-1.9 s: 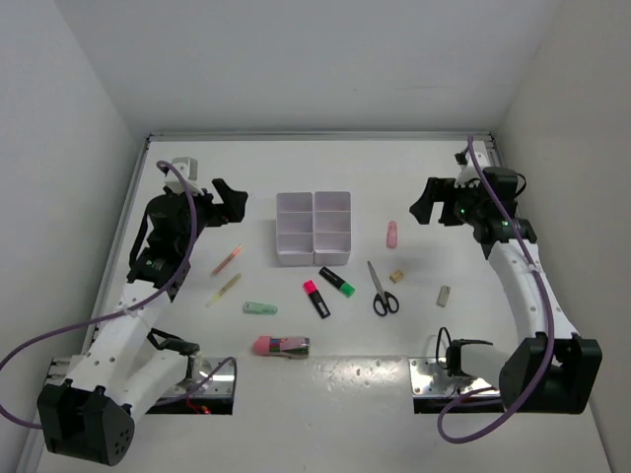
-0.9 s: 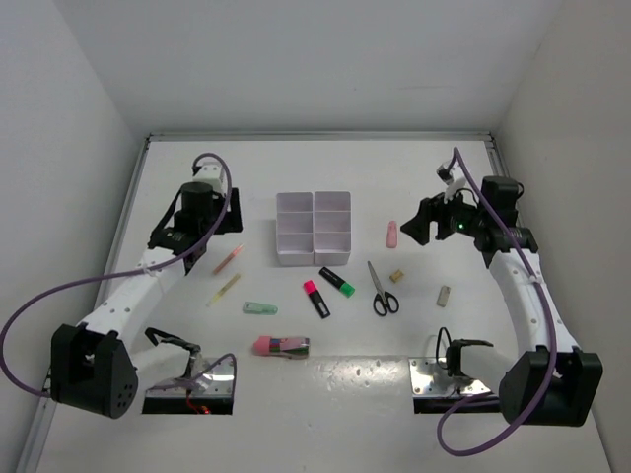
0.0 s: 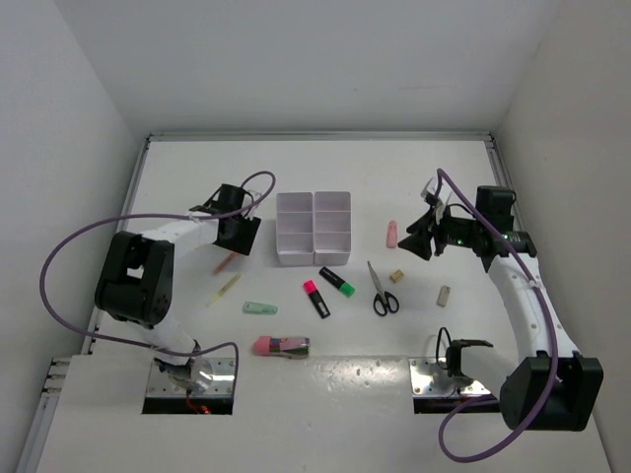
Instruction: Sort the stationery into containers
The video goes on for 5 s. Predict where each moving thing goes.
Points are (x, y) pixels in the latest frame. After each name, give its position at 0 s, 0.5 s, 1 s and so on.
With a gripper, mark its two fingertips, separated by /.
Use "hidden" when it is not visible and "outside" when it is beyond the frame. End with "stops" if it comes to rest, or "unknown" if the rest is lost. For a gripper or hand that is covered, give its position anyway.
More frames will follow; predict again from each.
thin orange pen: (228, 259) (228, 259) (226, 239) (239, 210) (265, 199) (292, 188) (302, 194) (303, 203) stops
robot's left gripper: (229, 244)/(247, 251) (234, 246)/(245, 250) (234, 246)/(234, 246) (240, 172)/(241, 172) (286, 163)/(287, 164) (301, 168)/(302, 168) (303, 177)/(304, 178) (291, 172)/(302, 177) (246, 211)/(276, 213) (240, 261)/(255, 265) (231, 267)/(250, 271)
robot's right gripper: (398, 242)/(405, 231) (398, 245)/(404, 233) (398, 244)/(404, 233) (395, 249)/(399, 239) (395, 249)/(395, 249) (394, 251)/(395, 249) (395, 253)/(396, 251) (395, 256)/(396, 252) (394, 246)/(397, 235) (396, 253)/(397, 245) (396, 254)/(397, 244)

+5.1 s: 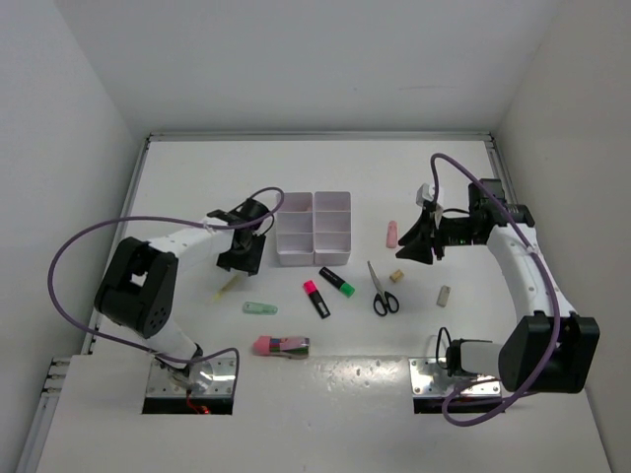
thin yellow pen: (224, 290) (226, 291) (230, 293) (233, 246) (264, 220) (279, 202) (290, 189) (296, 188) (297, 196) (299, 202) (301, 205)
robot's left gripper: (230, 268)/(248, 272) (232, 274)/(244, 277) (234, 274)/(237, 274) (233, 224)/(235, 224) (269, 191)/(272, 192) (280, 176)/(282, 177) (291, 157)/(294, 157) (294, 157)/(296, 157) (296, 169)/(298, 170) (295, 176)/(298, 177) (292, 180)/(304, 184)
robot's right gripper: (396, 254)/(397, 244) (396, 253)/(397, 244) (396, 253)/(398, 243) (395, 260)/(399, 240) (400, 239)/(400, 239) (418, 212)/(419, 212) (418, 211)/(418, 211) (416, 214)/(416, 214) (416, 215)/(416, 215) (415, 216)/(415, 216) (407, 224)/(423, 212)

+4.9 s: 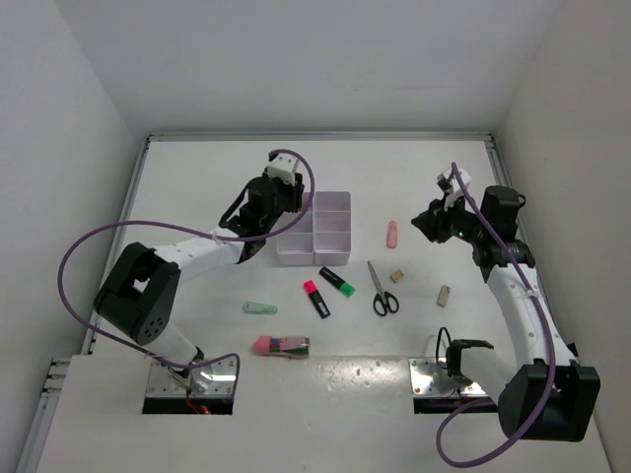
translucent pink correction tape: (391, 235) (391, 235) (391, 235) (391, 235) (391, 234) (384, 227) (354, 188) (335, 190) (330, 201) (329, 205) hidden
robot's left gripper: (290, 180)/(303, 184) (282, 152)/(307, 158) (208, 220)/(245, 218) (203, 225)/(240, 221) (203, 225)/(240, 222) (204, 226)/(241, 223) (206, 226)/(243, 224) (207, 227)/(244, 225) (207, 227)/(244, 225) (231, 230)/(238, 230) (238, 273)/(259, 257)
robot's right gripper: (412, 219)/(417, 216) (415, 215)/(416, 215) (387, 220)/(403, 217) (388, 226)/(404, 223) (389, 232)/(397, 231) (383, 223)/(388, 222) (347, 187)/(349, 182) (328, 187)/(327, 181) (326, 201)/(325, 195) (329, 208)/(326, 195) (326, 190)/(337, 155)

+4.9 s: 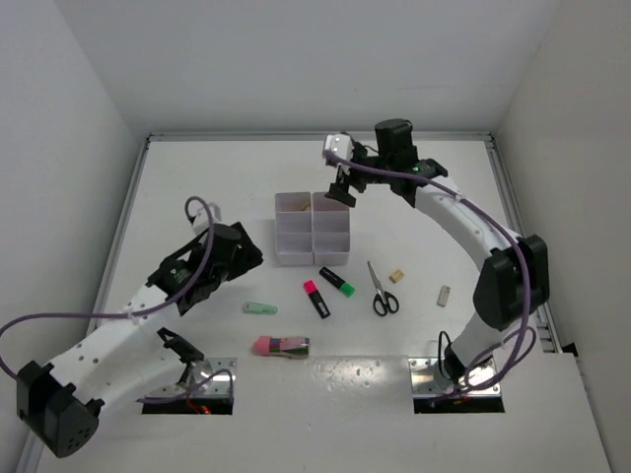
translucent green correction tape: (260, 308) (260, 308) (260, 308) (261, 308) (281, 281) (315, 225) hidden hidden hidden hidden hidden
robot's left gripper: (236, 262)/(259, 251) (252, 303)/(261, 291) (247, 309)/(257, 291) (246, 311)/(256, 295) (265, 287)/(271, 279) (303, 201)/(309, 194) (317, 188)/(323, 182) (323, 182)/(330, 177) (320, 188)/(328, 184) (317, 190)/(330, 184) (323, 183)/(323, 183)
robot's right gripper: (326, 194)/(332, 163) (339, 198)/(341, 195) (345, 206)/(351, 196) (350, 203)/(356, 194) (356, 198)/(359, 194) (376, 188)/(376, 188) (381, 191)/(381, 191) (381, 192)/(381, 192) (383, 191)/(383, 191) (386, 190)/(386, 190) (391, 195)/(397, 192)

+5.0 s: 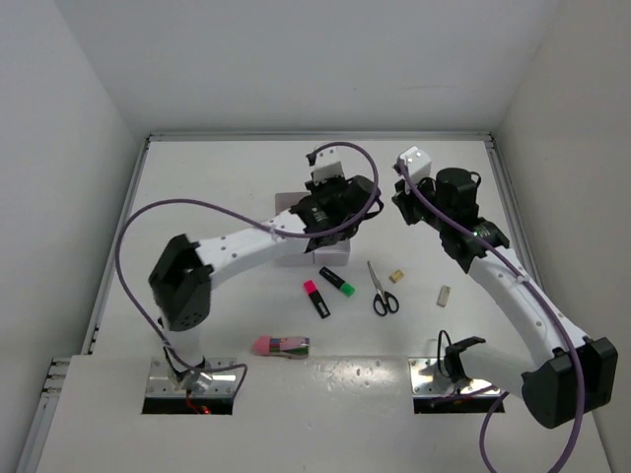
black-handled scissors: (382, 292) (382, 292) (382, 292) (382, 292) (383, 292) (385, 290) (387, 282) (389, 261) (391, 238) (388, 215) (383, 196)
robot's left gripper: (324, 183)/(324, 183) (249, 224)/(287, 227) (232, 232)/(270, 237) (231, 230)/(269, 235) (231, 230)/(269, 235) (231, 231)/(268, 237) (231, 231)/(268, 237) stops
robot's right gripper: (393, 197)/(394, 197) (385, 273)/(396, 260) (383, 293)/(386, 289) (382, 306)/(391, 299) (384, 306)/(394, 300) (390, 303)/(394, 301) (392, 297)/(395, 295) (396, 283)/(399, 281) (399, 252)/(403, 250) (394, 216)/(397, 213) (387, 195)/(387, 191)

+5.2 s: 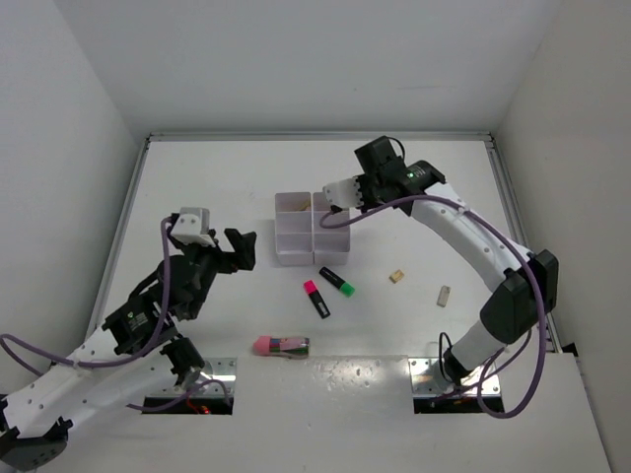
black-handled scissors: hidden (359, 192) (339, 196) (344, 205) hidden hidden (341, 231) stops
robot's left gripper: (215, 229)/(253, 231) (207, 229)/(245, 229) (205, 229)/(243, 229) (205, 229)/(242, 229) (204, 229)/(242, 229) (204, 229)/(242, 229) (241, 233)/(243, 233) (290, 265)/(302, 271) (292, 288)/(318, 291) (305, 295)/(324, 291) (313, 294)/(330, 288)
robot's right gripper: (385, 186)/(384, 181) (366, 183)/(362, 179) (348, 185)/(345, 182) (353, 191)/(350, 188) (357, 197)/(348, 191) (348, 195)/(339, 188) (348, 145)/(348, 144) (407, 210)/(407, 210) (391, 261)/(409, 250) (388, 246)/(407, 238) (389, 243)/(407, 235)

